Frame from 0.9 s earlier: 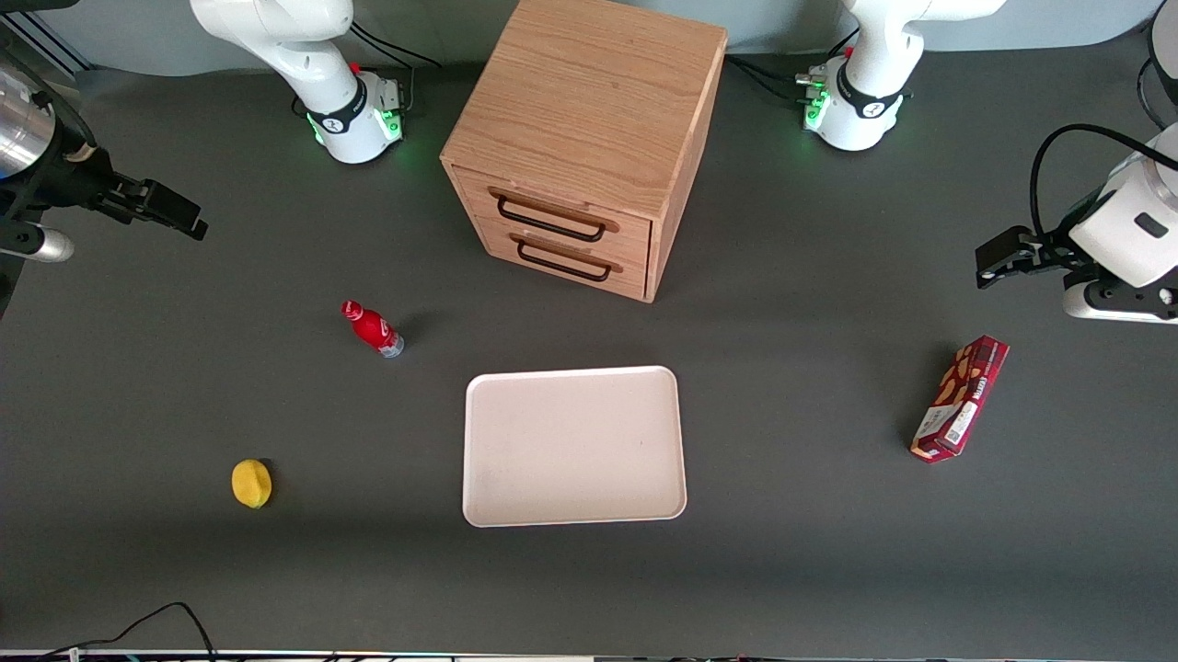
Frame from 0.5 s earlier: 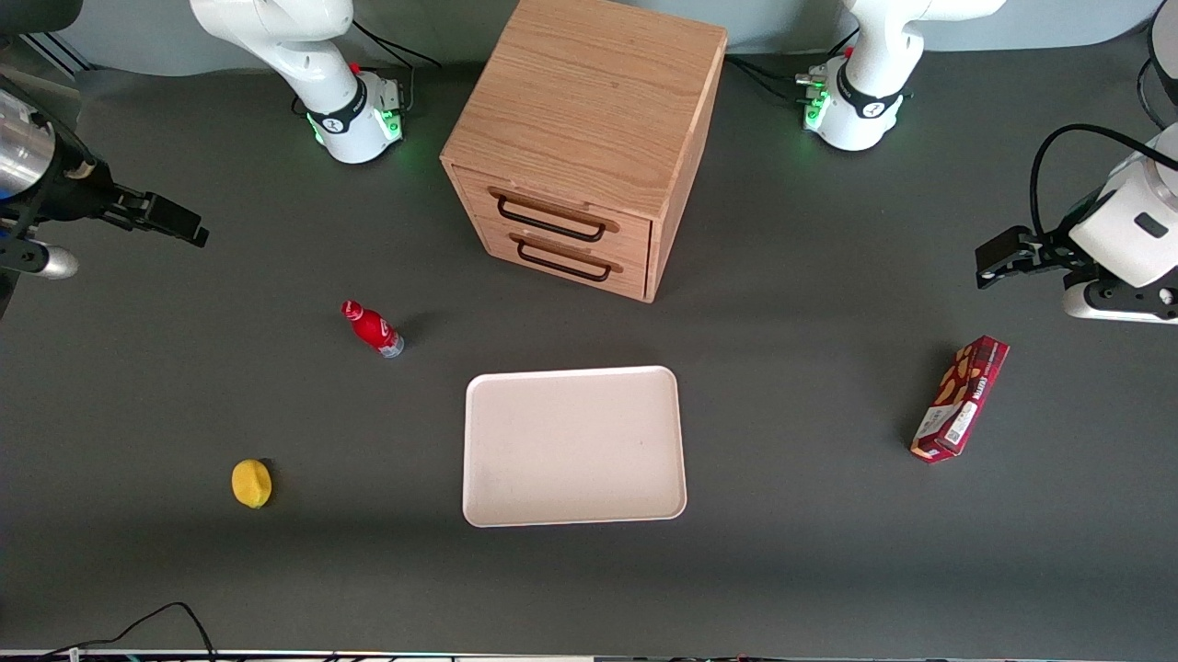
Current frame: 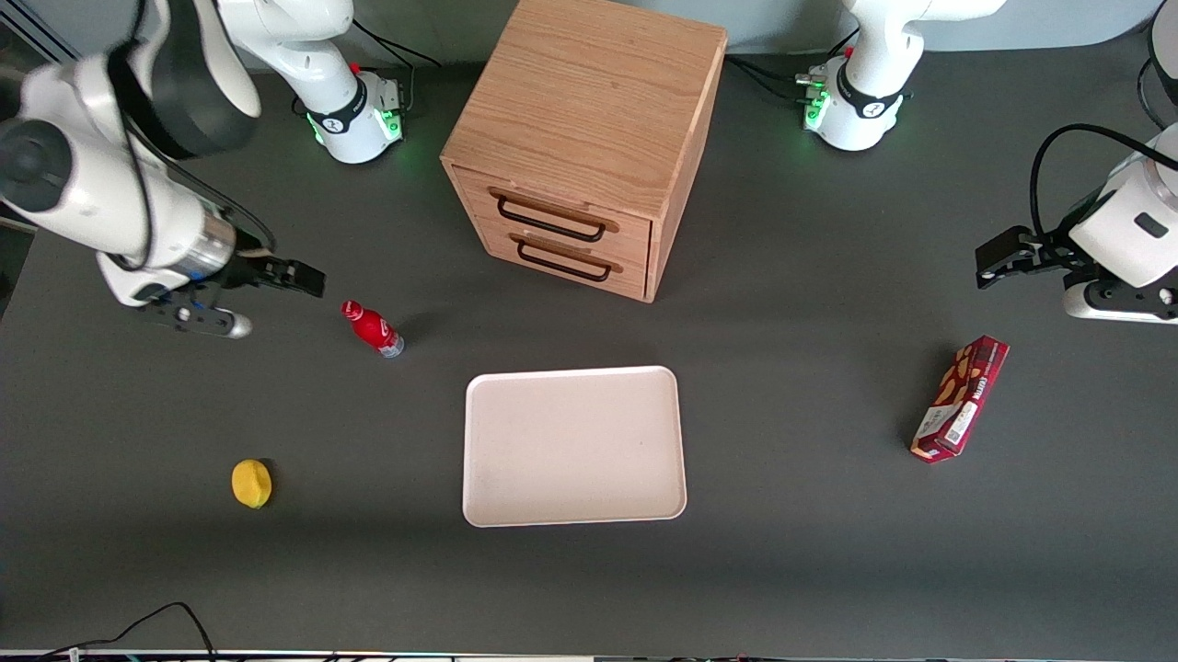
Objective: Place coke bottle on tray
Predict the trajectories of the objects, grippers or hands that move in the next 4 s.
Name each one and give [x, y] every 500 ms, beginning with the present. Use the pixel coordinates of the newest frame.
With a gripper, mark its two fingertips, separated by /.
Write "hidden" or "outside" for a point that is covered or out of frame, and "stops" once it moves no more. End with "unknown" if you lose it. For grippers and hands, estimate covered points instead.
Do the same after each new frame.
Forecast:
red coke bottle: [375, 331] [375, 331] [350, 327] [324, 323] [312, 330] [384, 396] [456, 463] [477, 483] [477, 484]
left gripper: [322, 294]/[324, 278] [377, 331]/[383, 318] [341, 323]/[347, 308] [305, 316]/[311, 299] [285, 320]/[291, 302] [364, 396]/[370, 381] [442, 473]/[449, 459] [456, 485]/[463, 473] [325, 345]/[330, 325]

